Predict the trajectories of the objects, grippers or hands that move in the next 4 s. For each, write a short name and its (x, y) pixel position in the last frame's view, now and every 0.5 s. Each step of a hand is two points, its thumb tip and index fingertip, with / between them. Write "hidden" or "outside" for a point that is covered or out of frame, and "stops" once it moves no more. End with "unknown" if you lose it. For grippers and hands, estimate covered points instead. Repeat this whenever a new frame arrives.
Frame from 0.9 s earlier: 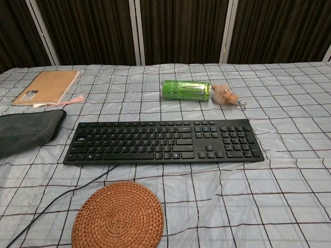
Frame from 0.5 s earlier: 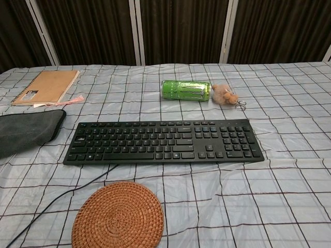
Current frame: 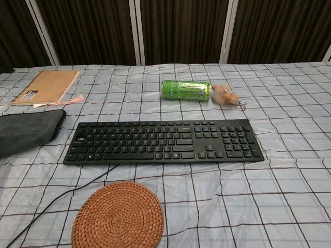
robot hand: (0, 116)/(14, 71) (41, 129)/(74, 119) (83, 143)/(111, 136) (91, 150)/(118, 148) (94, 156)/(120, 154) (96, 160)/(122, 158) (96, 149)/(123, 148) (56, 130)/(89, 97) outside

